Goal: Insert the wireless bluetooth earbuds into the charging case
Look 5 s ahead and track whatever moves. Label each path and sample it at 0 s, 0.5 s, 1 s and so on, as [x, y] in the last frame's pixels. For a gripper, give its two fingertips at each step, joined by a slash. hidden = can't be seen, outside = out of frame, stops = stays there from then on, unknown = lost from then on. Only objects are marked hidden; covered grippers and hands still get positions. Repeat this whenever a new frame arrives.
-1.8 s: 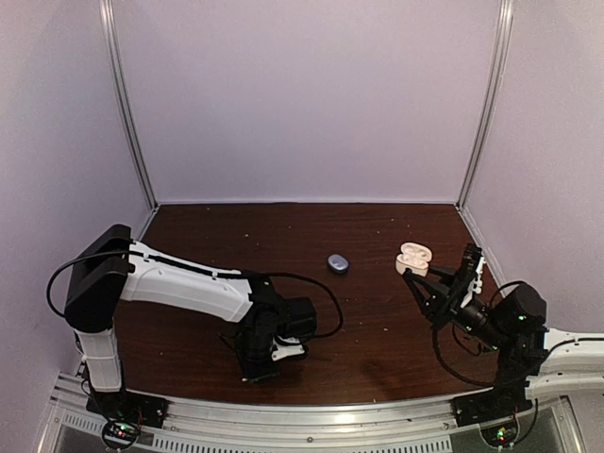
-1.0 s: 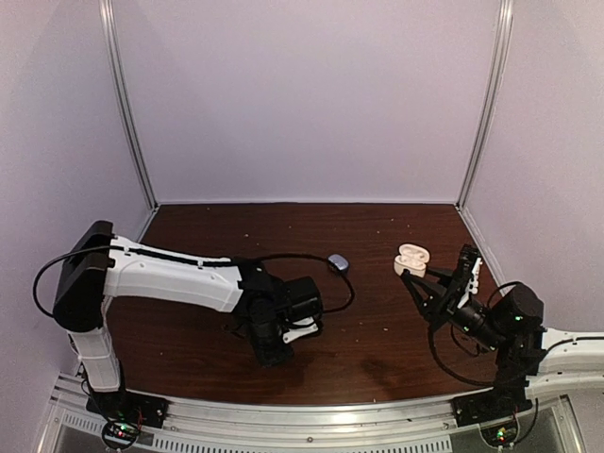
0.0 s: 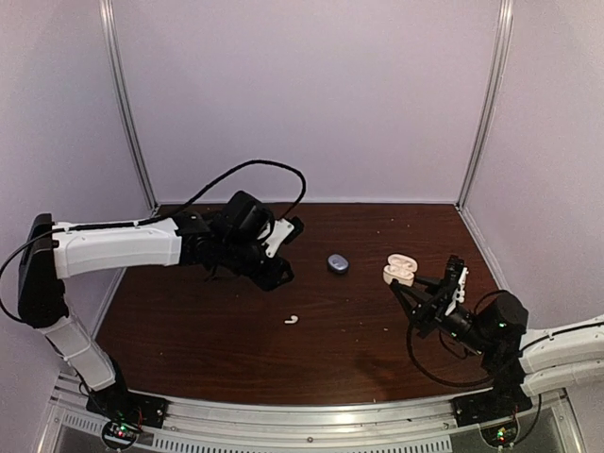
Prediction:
white earbud: [292, 320] [292, 320] [292, 320] [279, 336] [261, 358] [248, 373] [247, 374] hidden hidden hidden [350, 241]
white charging case: [400, 271] [403, 272] [406, 271] [407, 270] [408, 269] [412, 267] [415, 265] [414, 267] [410, 269] [397, 268] [387, 259]
robot's left gripper: [283, 272]/[293, 280] [290, 306]/[300, 316] [290, 312]/[297, 321] [292, 316]/[296, 322] [268, 348]/[272, 353] [250, 369]/[256, 378] [250, 370]/[255, 378] [247, 374]/[251, 380] [272, 345]/[276, 351] [309, 268]/[314, 273] [350, 237]/[355, 242]
robot's right gripper: [393, 283]/[397, 276] [397, 283]/[402, 277] [399, 282]/[403, 276] [400, 281]/[404, 275] [401, 280]/[406, 274] [404, 279]/[408, 273] [408, 277]/[412, 271] [408, 278]/[412, 272] [403, 281]/[407, 275] [388, 283]/[393, 277] [380, 266]/[386, 259]

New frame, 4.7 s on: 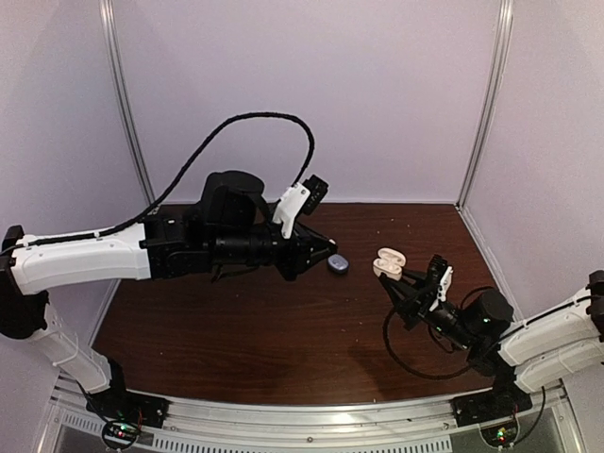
white earbud: [332, 242] [366, 240] [384, 242] hidden hidden hidden hidden hidden hidden [399, 249] [395, 267]
white charging case: [389, 264] [386, 255] [386, 251] [386, 249] [391, 246] [393, 245] [394, 244] [395, 245] [397, 247] [404, 250] [403, 268]
robot's left gripper: [330, 245]/[335, 249] [364, 243]/[369, 248] [382, 242]/[386, 247] [388, 247]/[393, 252] [392, 243]/[397, 247] [392, 243]/[397, 247] [393, 240]/[401, 247] [391, 241]/[402, 250] [388, 244]/[403, 256] [371, 244]/[387, 258] [340, 225]/[365, 264]
robot's right gripper: [382, 275]/[387, 268] [378, 266]/[384, 258] [375, 262]/[382, 255] [374, 261]/[382, 254] [378, 257]/[386, 251] [379, 256]/[387, 250] [382, 254]/[390, 248] [383, 255]/[391, 249] [384, 258]/[392, 252] [391, 261]/[398, 255] [393, 286]/[397, 277]

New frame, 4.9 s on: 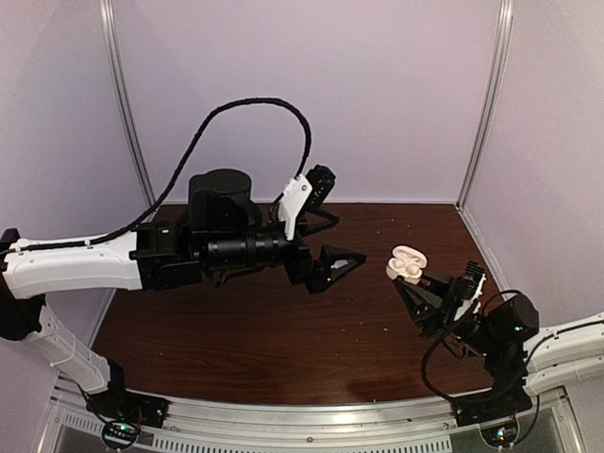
white earbud: [397, 264] [376, 290] hidden hidden [375, 291] hidden hidden [371, 298] [370, 296] hidden hidden
white charging case: [406, 265] [382, 289] [380, 291] [380, 290] [381, 289] [380, 294] [378, 298] [379, 296] [378, 294] [363, 287] [347, 280]
robot's left gripper: [338, 221]/[365, 259] [356, 244]/[376, 286] [369, 247]/[389, 289] [367, 254]/[388, 296] [363, 258]/[381, 302] [371, 244]/[392, 288] [372, 256]/[389, 301] [376, 261]/[381, 315] [384, 281]/[381, 329] [365, 269]/[366, 327] [296, 226]/[320, 255]
robot's right gripper: [396, 280]/[400, 271] [376, 305]/[379, 295] [373, 307]/[376, 297] [374, 307]/[376, 297] [376, 306]/[379, 296] [374, 311]/[376, 300] [372, 315]/[374, 304] [373, 314]/[375, 303] [375, 309]/[376, 298] [380, 288]/[382, 280] [360, 267]/[364, 264]

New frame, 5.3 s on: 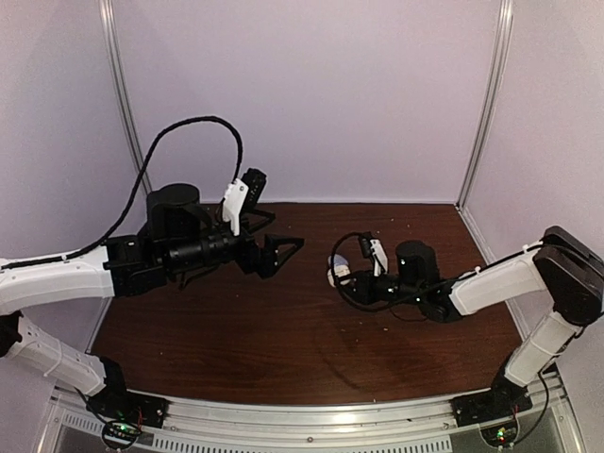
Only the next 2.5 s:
white charging case: [338, 276] [329, 283] stops
robot's left gripper: [274, 217]/[302, 241] [260, 220]/[290, 242] [256, 219]/[287, 241] [257, 219]/[288, 234] [239, 227]/[268, 231] [221, 271]/[249, 274]
robot's right gripper: [336, 282]/[341, 281] [324, 288]/[328, 289] [326, 287]/[336, 289] [338, 270]/[361, 275] [379, 231]/[409, 234] [404, 256]/[435, 258]

